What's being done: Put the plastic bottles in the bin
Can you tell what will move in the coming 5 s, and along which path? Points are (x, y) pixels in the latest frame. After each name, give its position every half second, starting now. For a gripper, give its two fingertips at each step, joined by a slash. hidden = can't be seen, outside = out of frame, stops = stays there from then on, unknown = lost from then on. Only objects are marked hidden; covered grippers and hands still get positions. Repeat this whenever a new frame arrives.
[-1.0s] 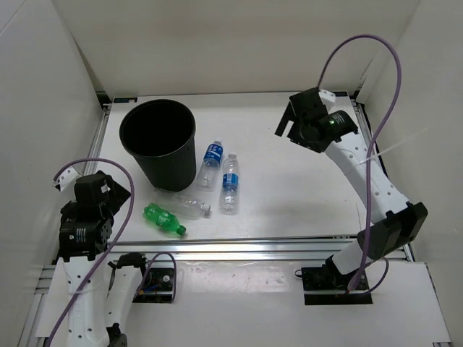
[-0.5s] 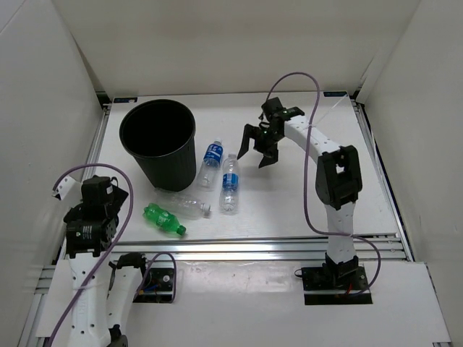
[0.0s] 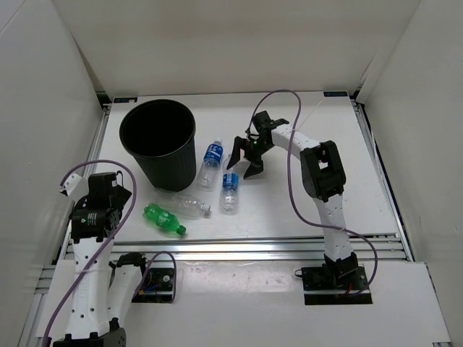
clear bottle with light blue label: (229, 184) (233, 162) (212, 135) (158, 143) (152, 155) (154, 159) (156, 157) (155, 159) stops
green plastic bottle: (163, 219) (163, 219) (163, 219) (163, 219) (162, 224) (152, 217) (131, 155) (163, 129) hidden (163, 154) (163, 154)
robot's left gripper: (101, 219)/(118, 194) (107, 223)/(122, 198) (126, 223)/(141, 200) (138, 222)/(154, 200) (154, 236)/(165, 213) (153, 237)/(161, 221) (111, 147)/(117, 128) (125, 110)/(146, 88) (128, 197)/(138, 172) (124, 217)/(132, 191) (134, 233)/(139, 207)
robot's right gripper: (228, 169)/(244, 177) (235, 169)/(244, 174) (214, 62)/(226, 62) (177, 93)/(202, 84) (225, 76)/(256, 65) (222, 104)/(251, 92) (229, 111)/(257, 101) (238, 116)/(264, 113) (226, 153)/(242, 161) (199, 159)/(213, 169) (211, 166)/(218, 173)

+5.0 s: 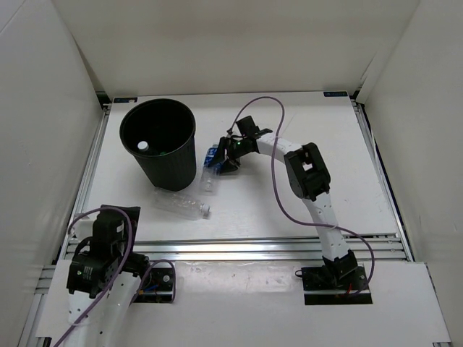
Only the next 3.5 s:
clear bottle with dark blue label: (211, 167) (218, 99) (175, 132) (169, 151) stops
clear unlabelled bottle: (182, 205) (182, 205) (182, 204) (182, 206) (180, 204) (163, 167) (140, 105) (174, 132)
robot's left gripper: (133, 233)/(137, 207) (156, 227)/(159, 202) (162, 223)/(169, 199) (168, 205)/(176, 182) (171, 217)/(178, 201) (137, 158)/(141, 140) (110, 92)/(134, 71) (66, 182)/(86, 156)
robot's right gripper: (209, 166)/(217, 172) (213, 106)/(222, 110) (166, 109)/(189, 100) (262, 80)/(294, 74) (258, 114)/(288, 105) (257, 114)/(287, 106) (253, 113)/(282, 106) (266, 165)/(294, 164)

